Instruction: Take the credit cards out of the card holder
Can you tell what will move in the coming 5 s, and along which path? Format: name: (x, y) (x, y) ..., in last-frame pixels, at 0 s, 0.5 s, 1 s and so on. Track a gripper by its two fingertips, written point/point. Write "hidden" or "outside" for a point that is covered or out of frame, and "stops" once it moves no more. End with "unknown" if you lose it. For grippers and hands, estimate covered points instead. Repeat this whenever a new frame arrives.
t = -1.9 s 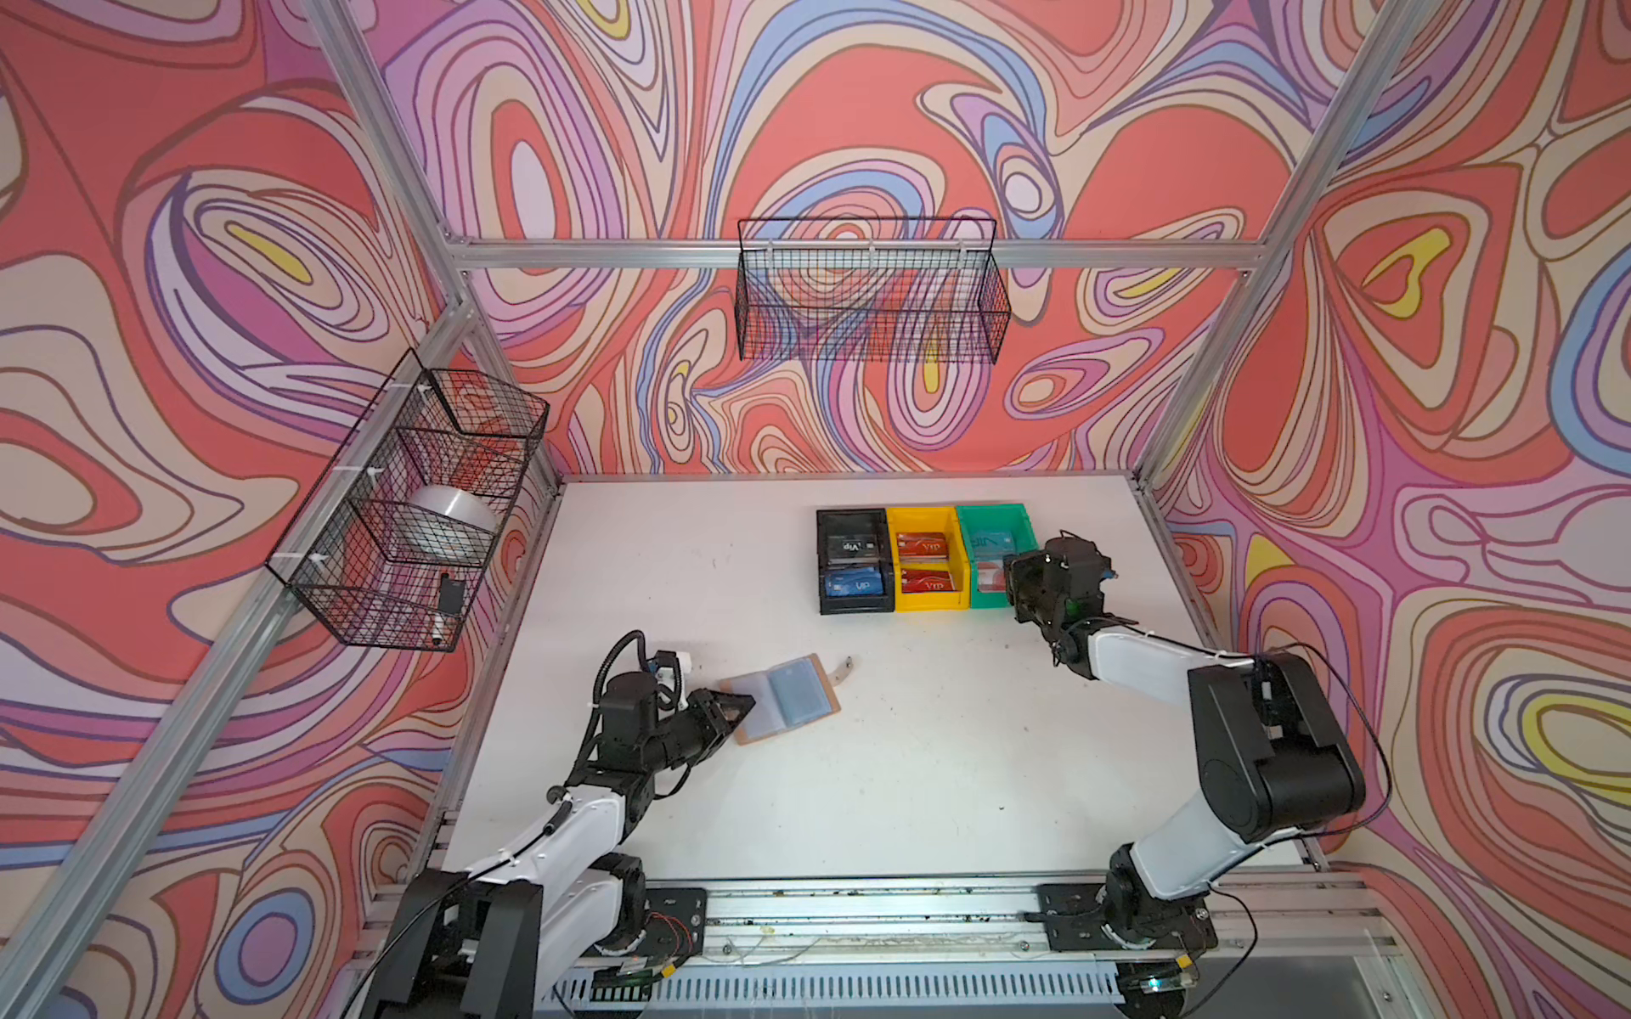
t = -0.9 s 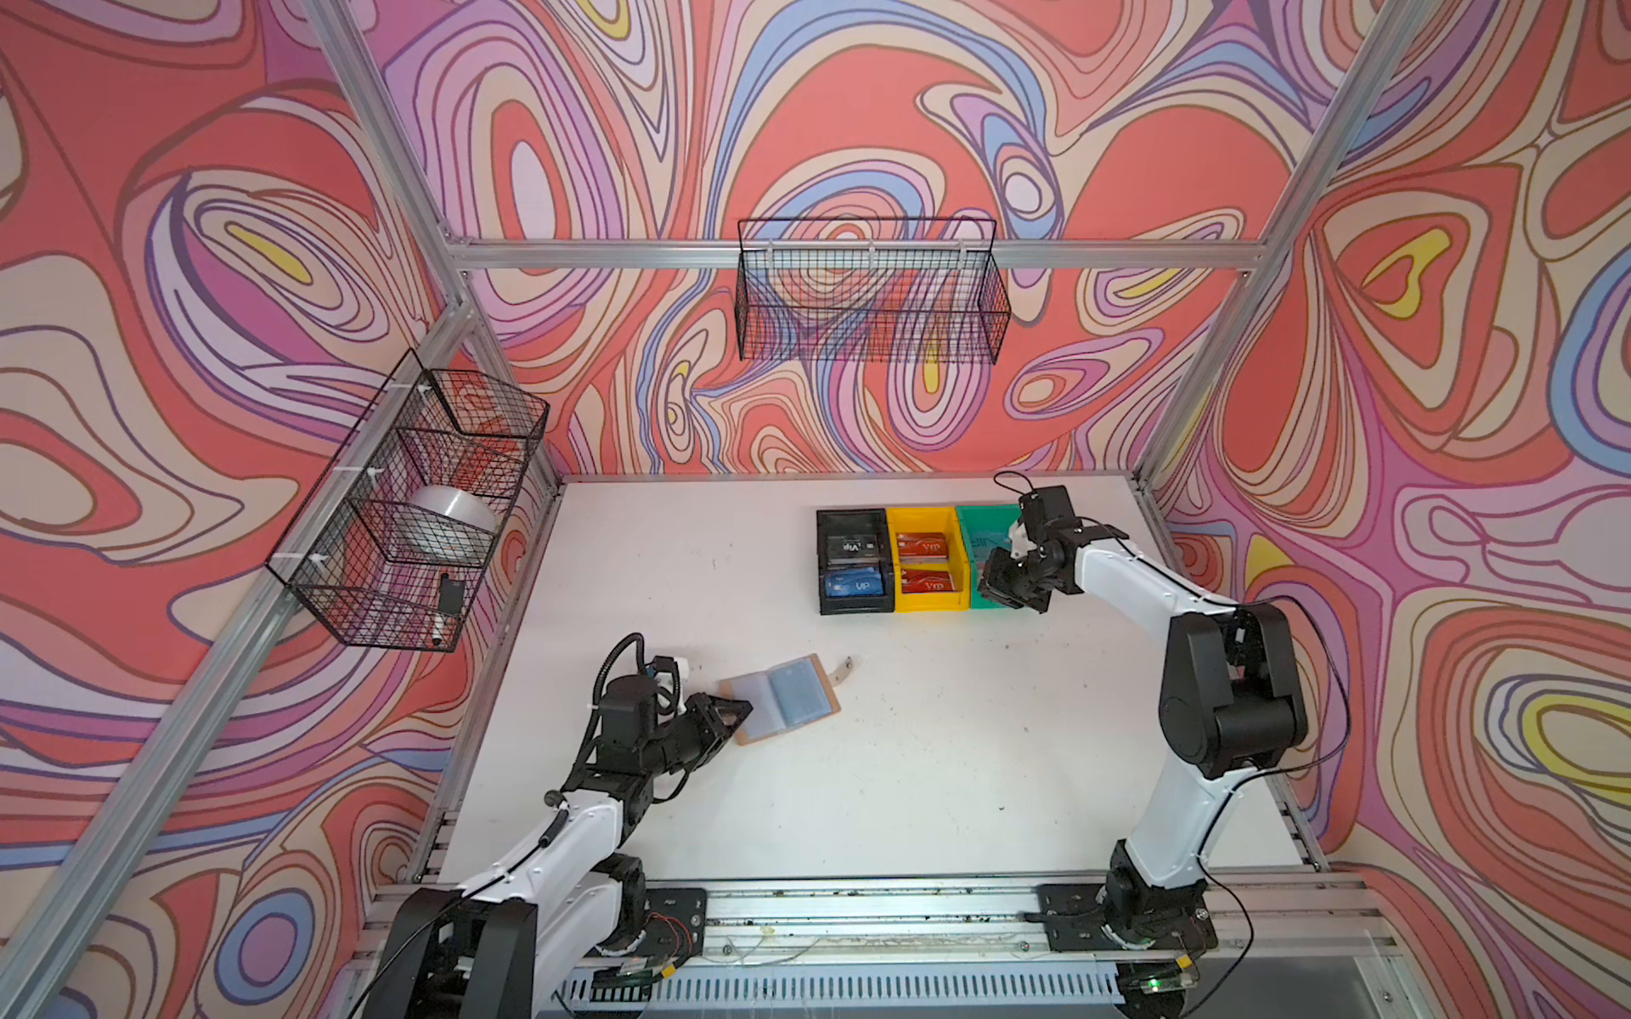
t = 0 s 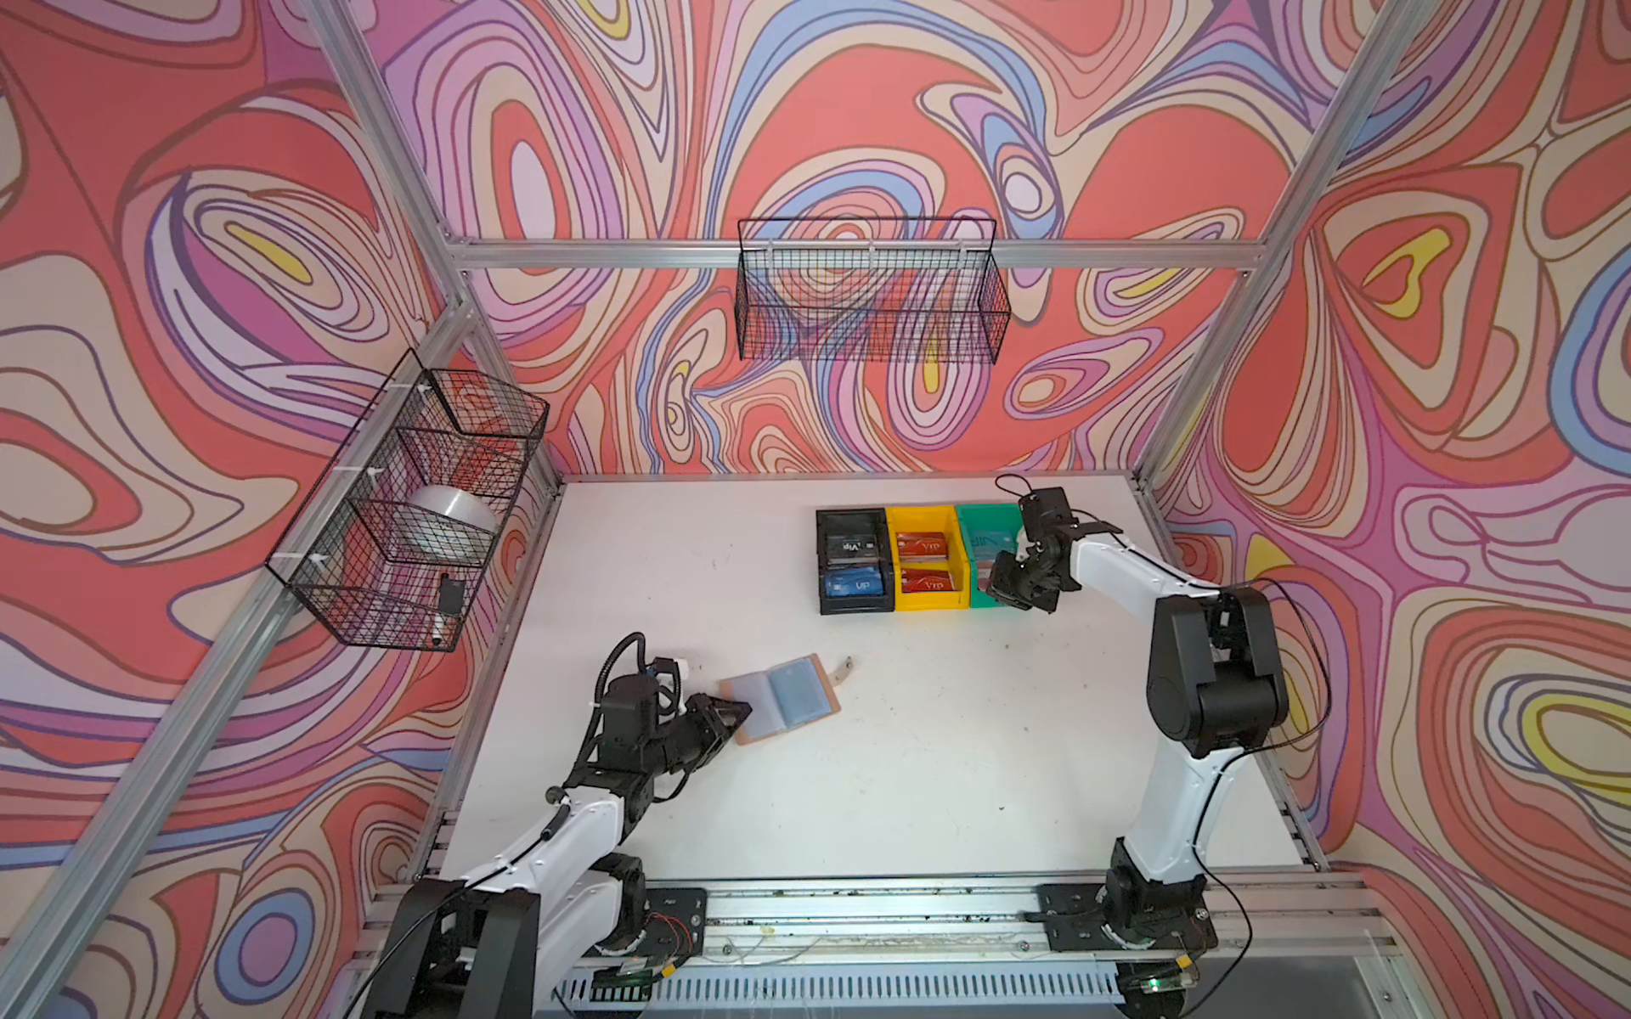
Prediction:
robot's right gripper: (1000, 598)/(1000, 598) (1002, 597)/(1003, 597) (1006, 587)/(1006, 588) (1002, 565)/(1003, 566) (1000, 579)/(1000, 580) (996, 584)/(997, 584) (1010, 546)/(1011, 546) (1011, 596)/(1012, 597) (1007, 606)/(1008, 607) (1005, 583)/(1006, 583) (993, 559)/(994, 559)

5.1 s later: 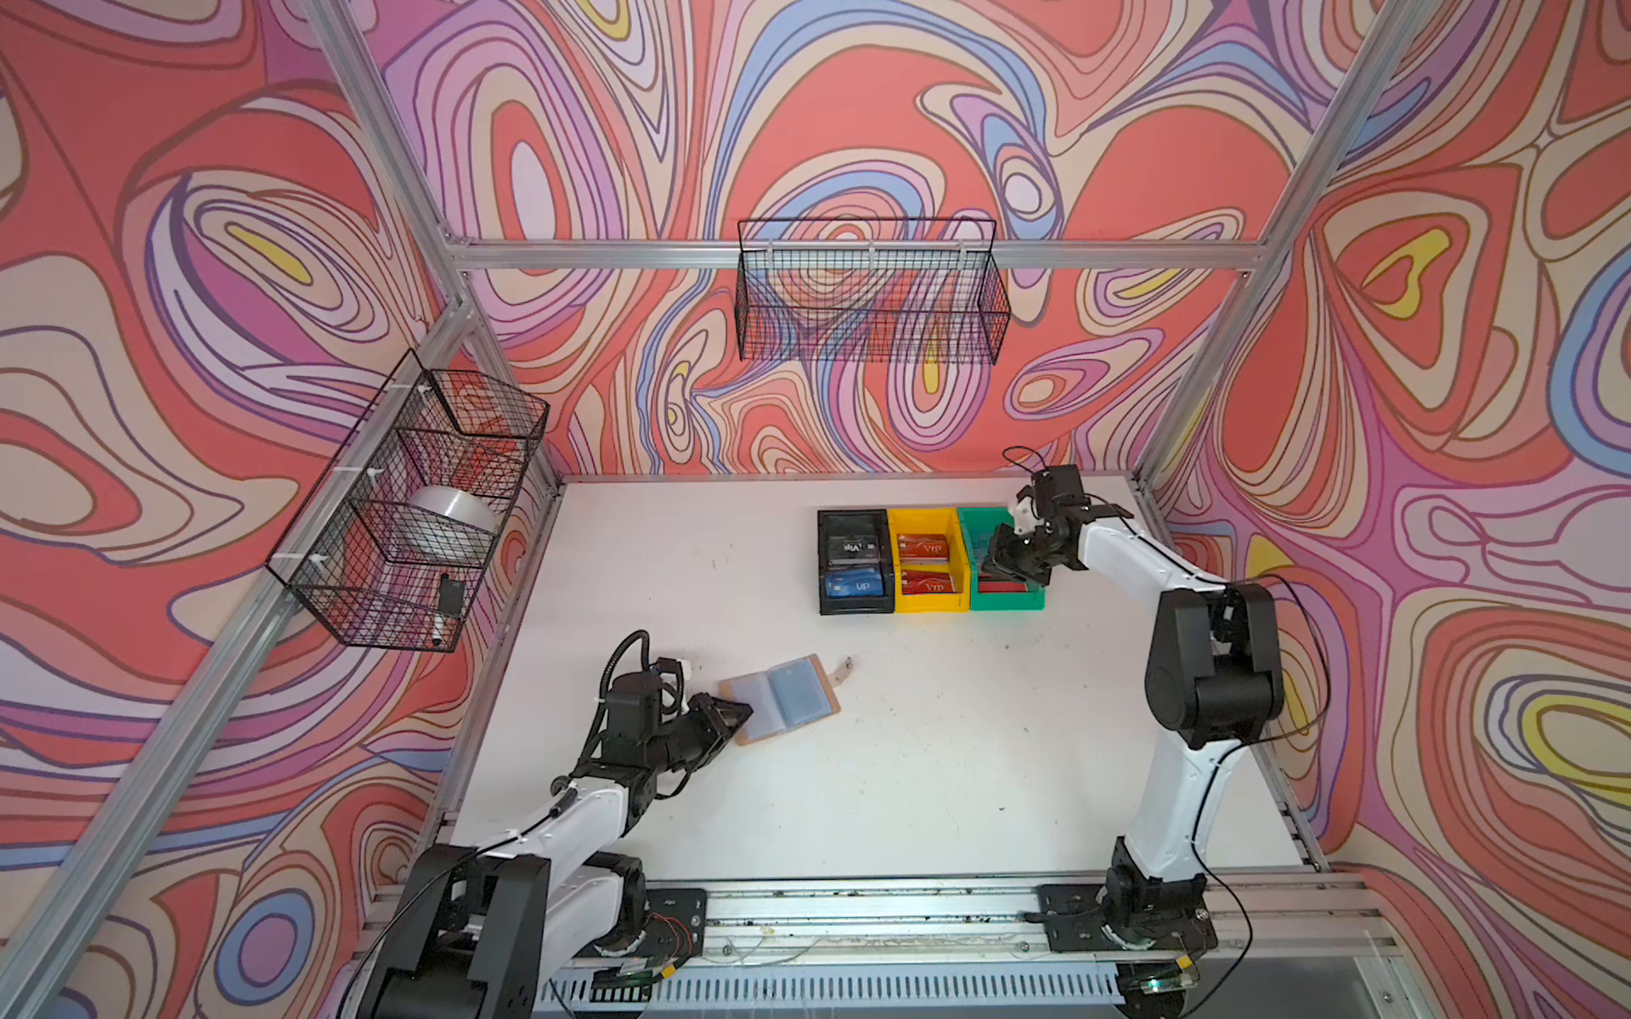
robot's right gripper: (985, 567)/(985, 567) (894, 625)/(894, 625) (836, 672)/(836, 672) (820, 676)/(821, 676) (815, 681)/(816, 681) (816, 670)/(817, 670) (812, 677)/(812, 677) (812, 679)/(813, 679) (799, 684)/(799, 684) stops

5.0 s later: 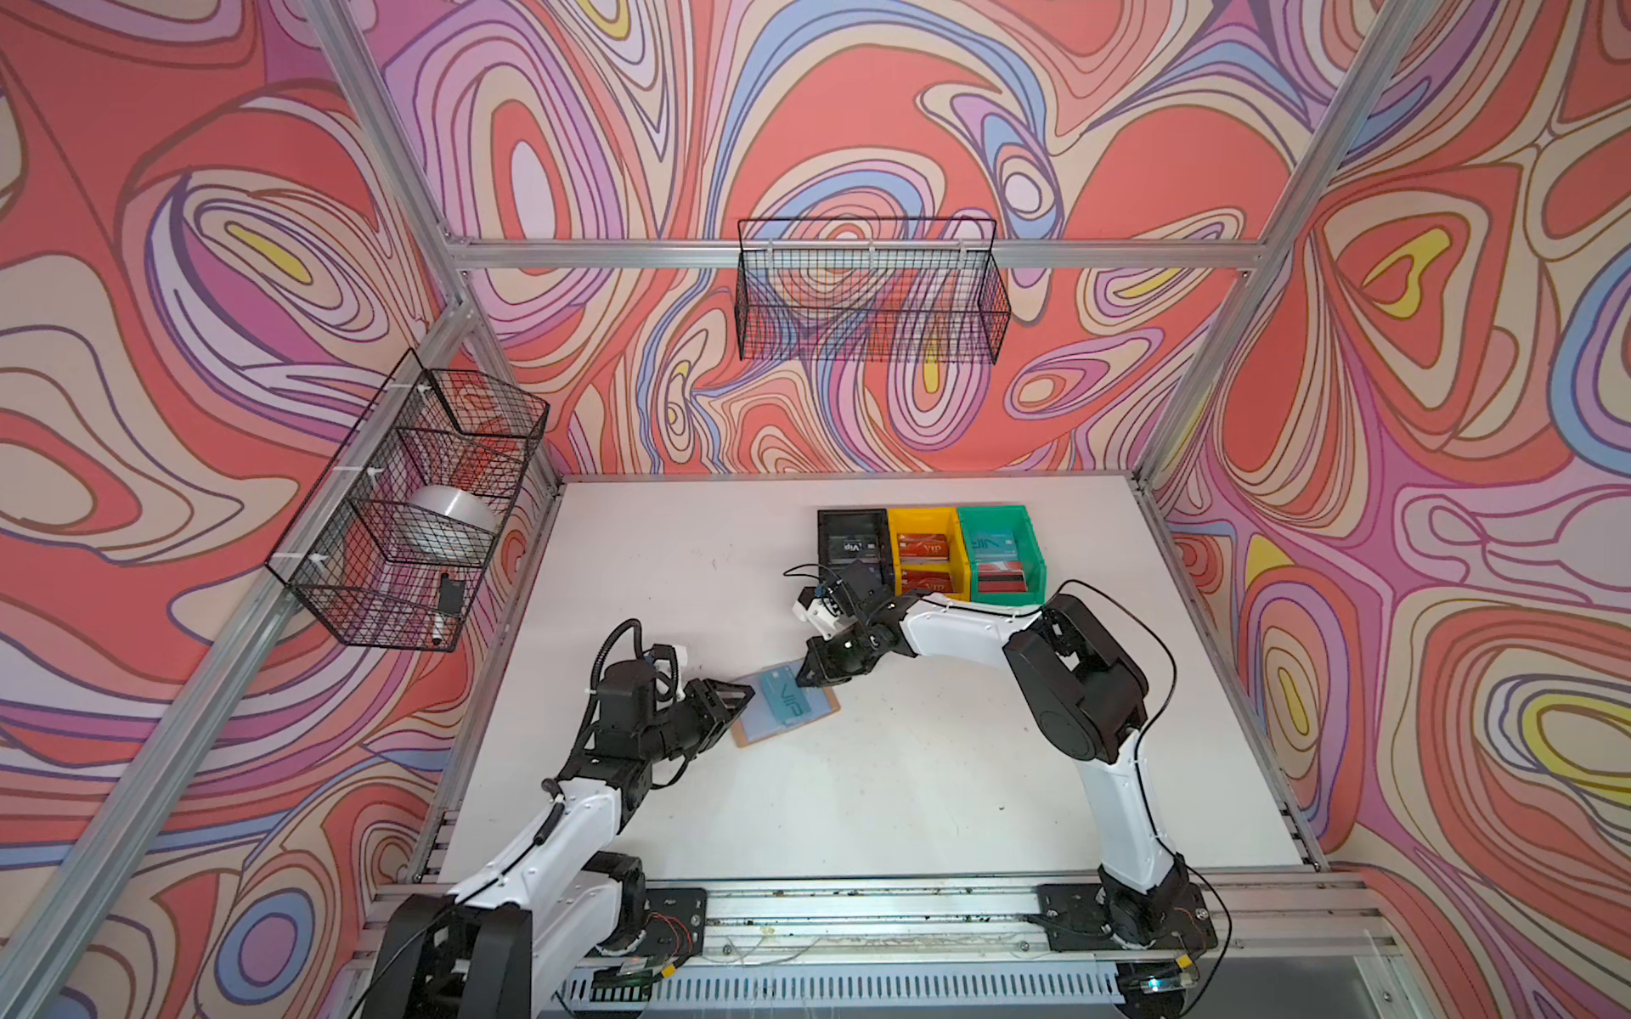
robot's left gripper: (745, 702)/(752, 691) (761, 708)/(765, 699) (769, 700)/(771, 696) (771, 696)/(771, 696) (770, 698)/(770, 698) (763, 702)/(763, 702) (746, 703)/(746, 703) (765, 695)/(765, 695) (773, 680)/(773, 680) stops
robot's right gripper: (799, 684)/(799, 684) (799, 684)/(799, 684) (799, 685)/(800, 684) (799, 685)/(800, 684) (799, 685)/(800, 685) (799, 685)/(800, 684) (803, 689)/(804, 689) (814, 641)/(822, 641) (815, 674)/(821, 675) (805, 669)/(808, 671) (806, 683)/(807, 683)

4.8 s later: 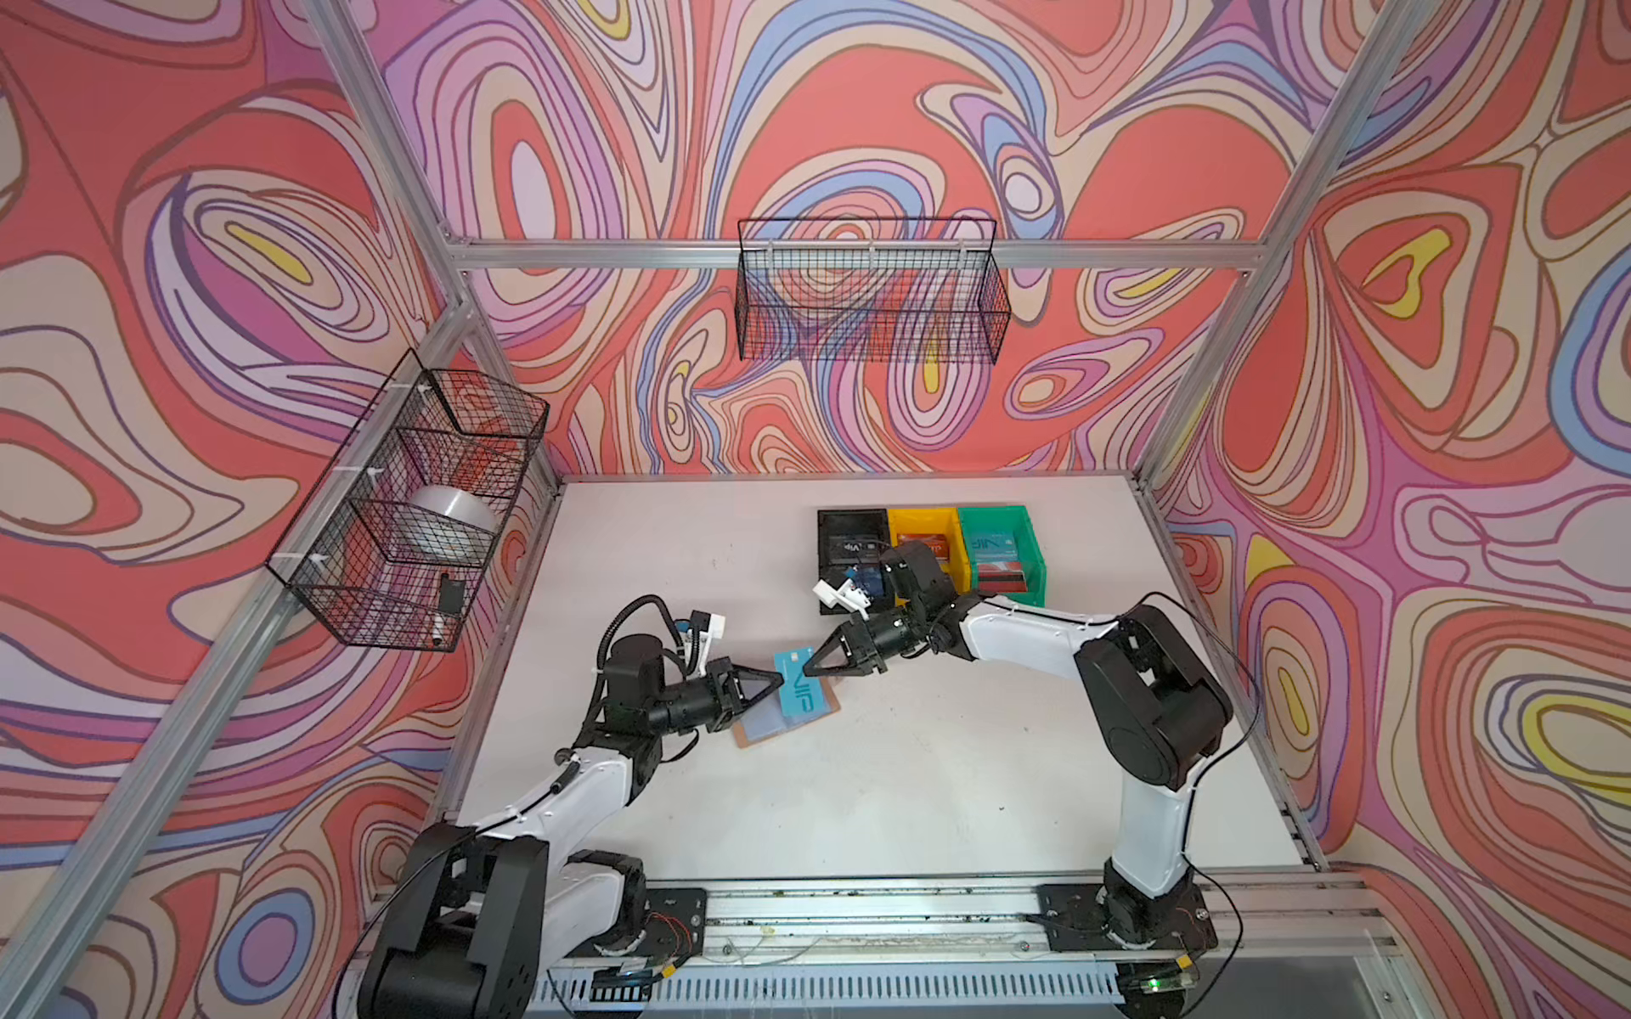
teal credit card: (800, 683) (824, 663) (928, 586) hidden hidden hidden hidden (1001, 545) stops
robot's left gripper: (782, 681)/(782, 681) (765, 687)/(770, 681) (758, 693)/(764, 686) stops
robot's right gripper: (804, 673)/(804, 673) (817, 675)/(817, 675) (943, 578)/(943, 579) (1012, 566)/(1012, 567) (1021, 556)/(1020, 557) (1026, 545)/(1026, 545) (1008, 540)/(1008, 541) (1001, 532)/(1001, 533) (1000, 529)/(1000, 530) (998, 536)/(998, 537) (993, 508)/(995, 556)

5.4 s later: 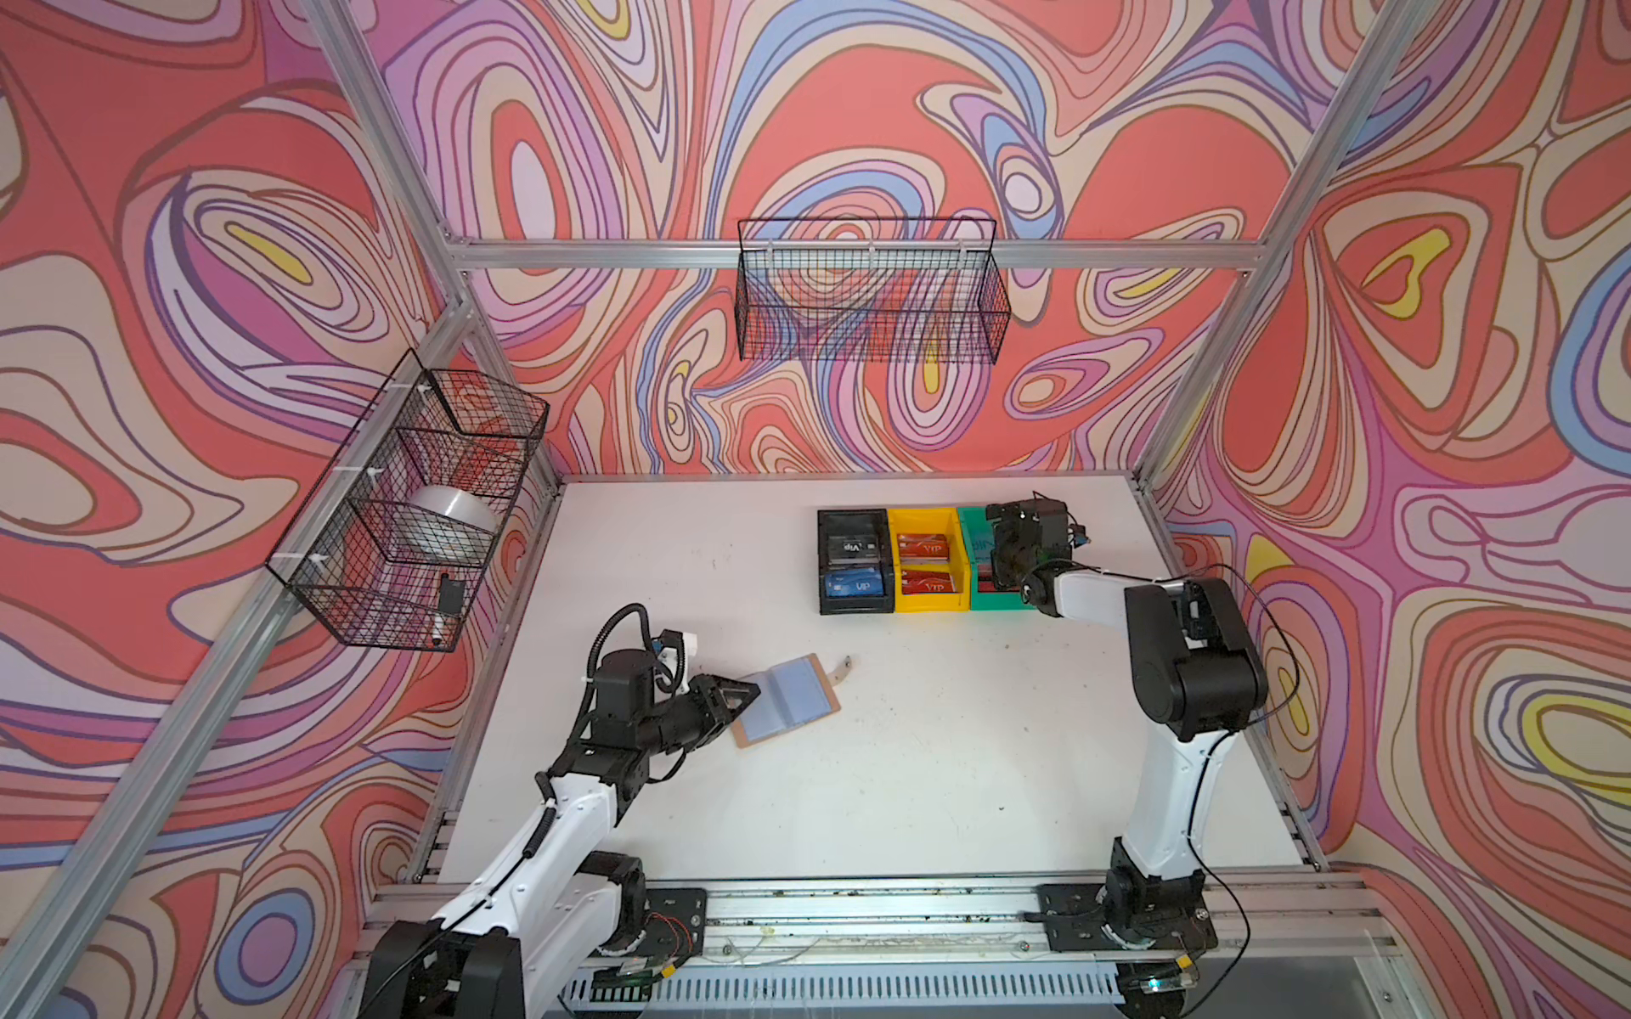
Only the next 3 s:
robot's left gripper: (752, 696)/(758, 690) (746, 693)/(756, 685) (683, 635)/(722, 619) (639, 649)/(696, 636) (625, 636)/(687, 632) (636, 611)/(695, 612) (633, 615)/(692, 614)
robot's right gripper: (991, 506)/(996, 556) (1011, 472)/(1024, 523) (1043, 520)/(1107, 532) (1041, 602)/(1102, 609) (1023, 600)/(1082, 601) stops

